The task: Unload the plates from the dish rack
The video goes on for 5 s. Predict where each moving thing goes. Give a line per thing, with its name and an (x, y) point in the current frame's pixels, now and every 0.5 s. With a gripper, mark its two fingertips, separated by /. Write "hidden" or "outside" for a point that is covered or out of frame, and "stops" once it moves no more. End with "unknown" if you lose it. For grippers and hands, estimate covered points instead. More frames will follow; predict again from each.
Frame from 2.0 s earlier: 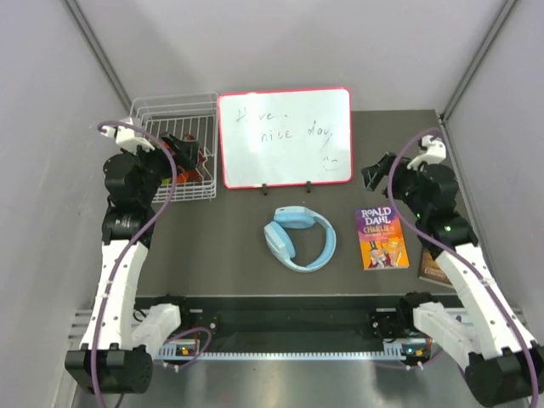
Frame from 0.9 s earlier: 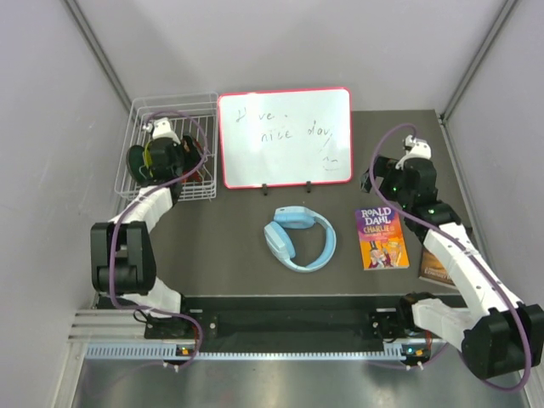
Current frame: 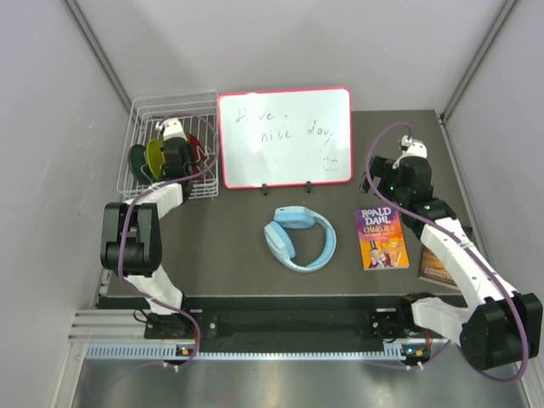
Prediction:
red floral plate: (195, 156) hidden hidden (233, 151) (279, 178) (298, 186) (303, 193) (391, 165) (406, 171) (402, 176) (402, 178)
robot's left gripper: (184, 154)/(185, 153) (193, 150)/(194, 150) (181, 142)/(182, 141) (215, 137)/(217, 137) (269, 173)/(270, 173) (286, 179)/(287, 179) (286, 182)/(296, 180) (246, 171)/(270, 171) (200, 163)/(225, 157) (193, 168)/(217, 160) (180, 162)/(204, 153)
robot's right gripper: (361, 178)/(389, 184) (365, 179)/(394, 185) (366, 179)/(395, 185) (346, 181)/(370, 185) (320, 183)/(337, 186) (310, 185)/(319, 186) (315, 188)/(316, 188) (410, 161)/(410, 161) (418, 180)/(419, 181) (412, 176)/(415, 180) (411, 177)/(424, 191)

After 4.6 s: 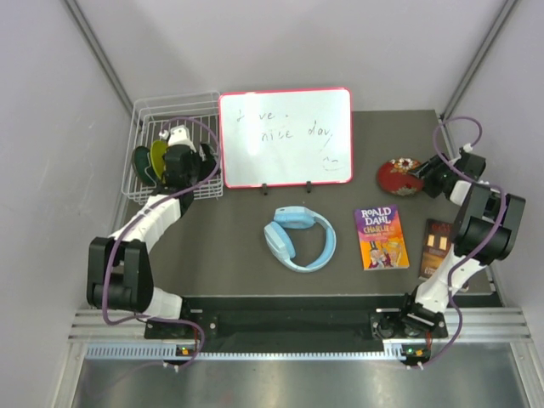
orange plate: hidden hidden (181, 160) (181, 160) (182, 159) hidden (198, 142) (254, 157) (295, 182) (340, 181) (404, 166)
robot's left gripper: (192, 168)/(215, 160) (174, 159)/(199, 150) (158, 155)/(183, 146) (163, 162)/(179, 156) (167, 159)/(169, 158) (165, 153)/(167, 153) (170, 142)/(172, 142) (253, 165)/(255, 165) (277, 178)/(278, 178) (275, 187)/(289, 187) (213, 163)/(244, 160)
robot's right gripper: (408, 172)/(417, 183) (415, 175)/(430, 189) (410, 176)/(428, 190) (396, 186)/(413, 198) (393, 192)/(410, 203) (392, 195)/(411, 206) (392, 192)/(411, 201) (339, 186)/(355, 188) (310, 189)/(325, 191) (322, 180)/(323, 180) (423, 167)/(423, 167)

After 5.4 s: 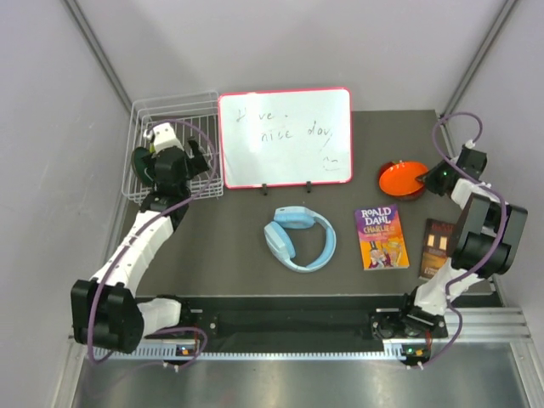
lime green plate: (162, 162) hidden (163, 162) (163, 162) (165, 161) hidden (180, 131) (255, 156) (299, 179) (338, 180) (414, 175)
robot's left gripper: (167, 164)/(196, 154) (161, 171)/(188, 160) (149, 167)/(175, 154) (147, 166)/(169, 155) (155, 165)/(156, 164) (153, 160)/(153, 160) (161, 139)/(161, 139) (267, 178)/(268, 178) (291, 184)/(291, 184) (260, 178)/(286, 179) (182, 154)/(214, 146)
robot's right gripper: (419, 180)/(420, 180) (412, 171)/(422, 182) (419, 177)/(437, 190) (414, 178)/(436, 190) (401, 187)/(423, 198) (398, 192)/(421, 203) (396, 184)/(420, 194) (339, 181)/(358, 185) (319, 183)/(330, 185) (361, 178)/(362, 178) (430, 186)/(430, 186)

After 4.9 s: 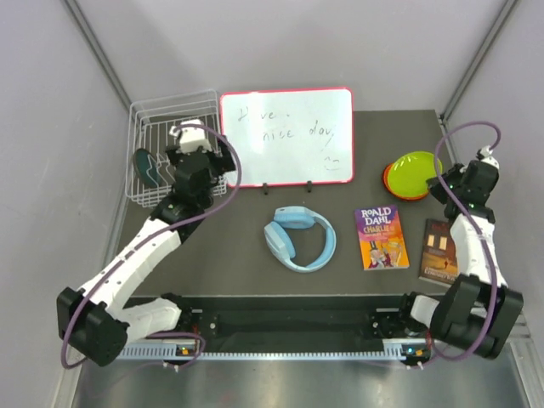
dark teal plate: (146, 167) (146, 167) hidden hidden hidden hidden hidden hidden hidden hidden (146, 144)
robot's left gripper: (193, 153)/(225, 147) (159, 163)/(188, 152) (151, 166)/(179, 153) (124, 164)/(150, 147) (127, 172)/(149, 158) (131, 180)/(151, 167) (131, 179)/(147, 167) (135, 174)/(141, 169) (138, 173)/(143, 170) (130, 166)/(134, 164) (133, 149)/(137, 147)
robot's right gripper: (431, 182)/(431, 182) (425, 185)/(425, 185) (420, 179)/(427, 186) (425, 180)/(443, 195) (395, 175)/(417, 185) (393, 184)/(415, 194) (390, 188)/(412, 197) (389, 190)/(411, 199) (389, 190)/(410, 199) (391, 188)/(414, 197) (392, 186)/(417, 196)

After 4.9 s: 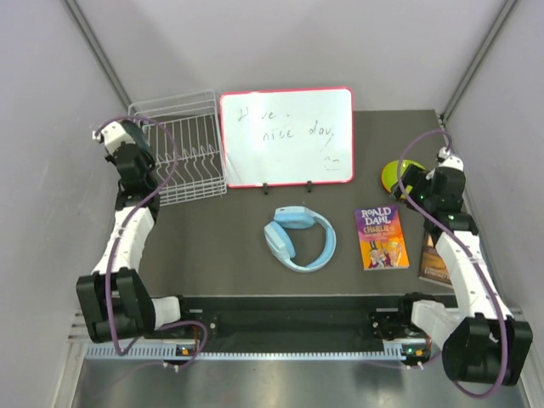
dark teal plate: (133, 142) (227, 159) (283, 176) (294, 179) (306, 188) (351, 184) (397, 180) (410, 173) (409, 176) stops
robot's left gripper: (129, 151)/(132, 149) (220, 159)/(222, 157) (267, 179)/(270, 179) (284, 184)/(286, 183) (283, 190)/(298, 188) (240, 177)/(267, 180) (221, 182)/(250, 185) stops
robot's right gripper: (394, 187)/(418, 197) (352, 182)/(371, 186) (315, 185)/(330, 187) (307, 179)/(313, 180) (319, 184)/(320, 184) (419, 169)/(420, 170) (425, 179)/(426, 180) (423, 177)/(424, 178) (416, 174)/(427, 184) (431, 171)/(448, 184) (385, 181)/(409, 187)

